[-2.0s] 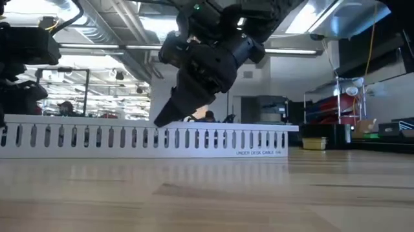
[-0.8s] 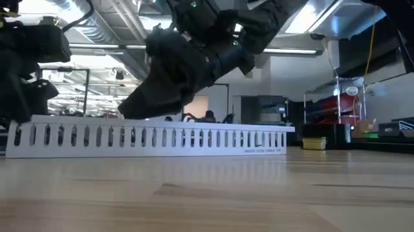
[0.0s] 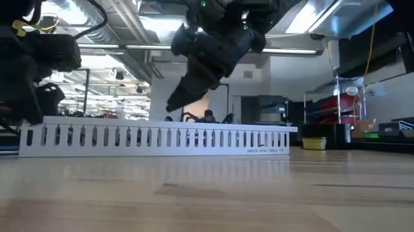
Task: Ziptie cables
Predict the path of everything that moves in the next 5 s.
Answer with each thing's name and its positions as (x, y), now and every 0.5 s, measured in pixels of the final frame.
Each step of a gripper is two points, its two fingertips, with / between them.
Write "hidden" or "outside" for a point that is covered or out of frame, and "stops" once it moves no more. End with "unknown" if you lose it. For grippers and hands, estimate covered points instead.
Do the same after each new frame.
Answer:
left gripper: (38, 124)/(53, 122) (38, 122)/(52, 122) (40, 121)/(53, 121) (43, 120)/(54, 120) (47, 118)/(57, 118) (42, 117)/(51, 117) (32, 116)/(44, 117) (24, 119)/(36, 120) (16, 122)/(27, 123) (8, 126)/(19, 126) (17, 127)/(28, 124)
right gripper: (167, 110)/(168, 103) (166, 108)/(167, 100) (164, 104)/(162, 97) (167, 105)/(166, 98) (179, 113)/(180, 104) (174, 104)/(174, 95) (172, 103)/(172, 91) (169, 105)/(170, 93) (166, 106)/(168, 96) (163, 108)/(165, 99) (163, 107)/(164, 99)

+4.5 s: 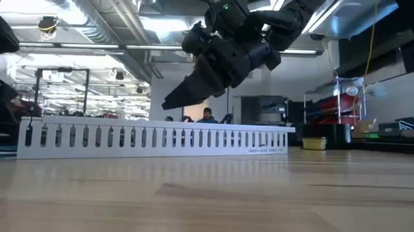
white slotted cable tray: (151, 140) (155, 140) (159, 139) (162, 139) (163, 139) (164, 139) (164, 139) (165, 139) (165, 139) (163, 139) (154, 139)
white cable tray lid: (168, 124) (171, 124) (175, 124) (177, 124) (178, 124) (179, 124) (179, 124) (180, 124) (181, 124) (178, 124) (164, 124)
bundle of cables: (125, 142) (129, 142) (133, 142) (137, 142) (137, 142) (138, 142) (138, 142) (139, 142) (140, 142) (137, 141) (128, 141)
left gripper: (8, 126)/(19, 126) (17, 127)/(28, 124) (26, 129)/(38, 122) (35, 131)/(46, 121) (39, 133)/(49, 123) (44, 135)/(52, 125) (48, 137)/(55, 126) (49, 137)/(55, 126) (49, 137)/(55, 126) (46, 137)/(53, 127) (33, 139)/(42, 128)
right gripper: (163, 108)/(165, 99) (163, 107)/(164, 99) (163, 106)/(164, 99) (163, 106)/(163, 99) (160, 107)/(161, 100) (158, 108)/(159, 101) (154, 108)/(155, 101) (155, 115)/(156, 110) (159, 126)/(162, 121) (156, 127)/(161, 122) (139, 127)/(145, 122)

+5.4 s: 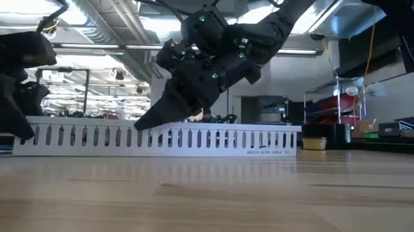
white slotted cable tray: (153, 139) (157, 139) (162, 140) (165, 140) (166, 140) (166, 140) (161, 139) (164, 138) (175, 139) (185, 140) (183, 140)
white cable tray lid: (163, 124) (167, 124) (170, 124) (173, 124) (174, 124) (174, 124) (168, 124) (165, 123) (169, 124) (174, 124) (172, 124)
bundle of cables: (127, 142) (132, 142) (136, 142) (139, 142) (140, 142) (140, 142) (136, 142) (138, 141) (147, 142) (155, 143) (153, 143)
left gripper: (31, 139)/(41, 128) (32, 139)/(41, 129) (34, 139)/(40, 129) (36, 139)/(41, 130) (42, 139)/(45, 131) (43, 139)/(45, 131) (38, 140)/(41, 131) (40, 140)/(43, 132) (40, 142)/(48, 137) (36, 145)/(52, 145) (29, 136)/(45, 138)
right gripper: (136, 129)/(142, 123) (140, 124)/(143, 118) (144, 120)/(144, 113) (148, 116)/(145, 110) (151, 119)/(150, 113) (157, 124)/(158, 119) (152, 129)/(155, 123) (143, 129)/(148, 123) (148, 130)/(152, 123) (162, 132)/(164, 124) (174, 111)/(174, 105)

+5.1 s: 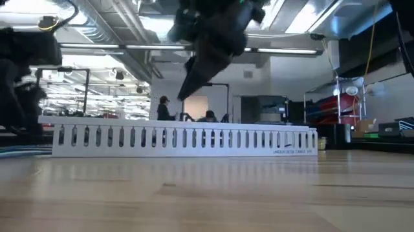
white slotted cable tray: (183, 140) (183, 140) (183, 140) (183, 140) (185, 140) (188, 140) (190, 140) (190, 140) (150, 140) (139, 140) (138, 140)
white cable tray lid: (172, 124) (172, 124) (172, 124) (172, 124) (173, 124) (176, 123) (182, 124) (182, 124) (139, 123) (127, 122) (127, 122)
bundle of cables: (153, 143) (153, 143) (153, 143) (153, 143) (155, 143) (158, 143) (161, 143) (160, 143) (124, 142) (113, 142) (113, 142)
left gripper: (27, 131)/(42, 134) (25, 124)/(38, 130) (39, 122)/(49, 125) (40, 123)/(51, 125) (42, 128)/(53, 130) (50, 137)/(59, 136) (59, 135)/(69, 131) (51, 103)/(62, 107) (117, 78)/(107, 77) (181, 74)/(174, 84) (211, 83)/(207, 97)
right gripper: (180, 101)/(179, 95) (274, 105)/(270, 99) (324, 140)/(320, 135) (322, 151)/(319, 147) (323, 153)/(319, 148) (324, 152)/(320, 148) (323, 152)/(319, 148) (324, 151)/(319, 147) (299, 141)/(291, 131) (299, 129)/(287, 123) (299, 128)/(286, 123)

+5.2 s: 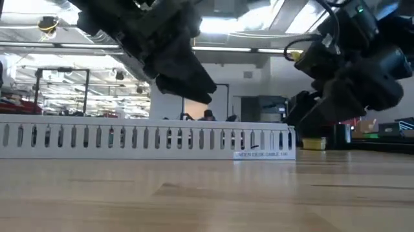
left gripper: (215, 89)/(210, 102) (214, 107)/(211, 118) (219, 104)/(213, 117) (215, 113)/(213, 122) (213, 117)/(213, 121) (210, 120)/(213, 120) (207, 123)/(213, 119) (209, 124)/(215, 119) (211, 124)/(216, 120) (210, 129)/(213, 124) (208, 138)/(206, 128)
right gripper: (297, 131)/(284, 124) (290, 142)/(286, 128) (286, 141)/(285, 126) stops

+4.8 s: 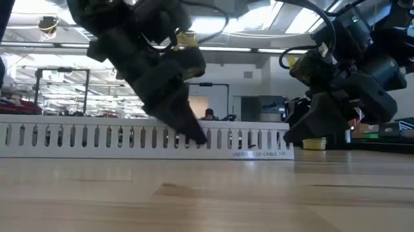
white slotted cable tray: (138, 140) (138, 140) (138, 140) (141, 140) (142, 139) (142, 139) (142, 139) (143, 140) (143, 140) (140, 139) (172, 138)
white cable tray lid: (131, 122) (131, 122) (132, 122) (137, 122) (141, 122) (141, 122) (142, 122) (142, 122) (142, 122) (140, 124) (171, 126)
bundle of cables: (112, 142) (112, 142) (112, 142) (115, 142) (116, 141) (116, 141) (116, 141) (117, 142) (117, 142) (114, 141) (144, 142)
left gripper: (204, 144)/(201, 133) (212, 130)/(214, 120) (215, 129)/(217, 121) (220, 129)/(218, 121) (222, 129)/(222, 120) (225, 129)/(226, 119) (226, 129)/(228, 119) (223, 95)/(217, 111) (161, 108)/(160, 91) (111, 122)/(122, 119) (149, 135)/(151, 123)
right gripper: (284, 140)/(285, 126) (284, 140)/(285, 126) (284, 141)/(285, 126) (287, 141)/(286, 126) (287, 142)/(287, 126) (287, 142)/(287, 126) (287, 142)/(287, 126) (300, 129)/(286, 122) (282, 50)/(265, 72) (235, 126)/(225, 121) (235, 137)/(234, 126)

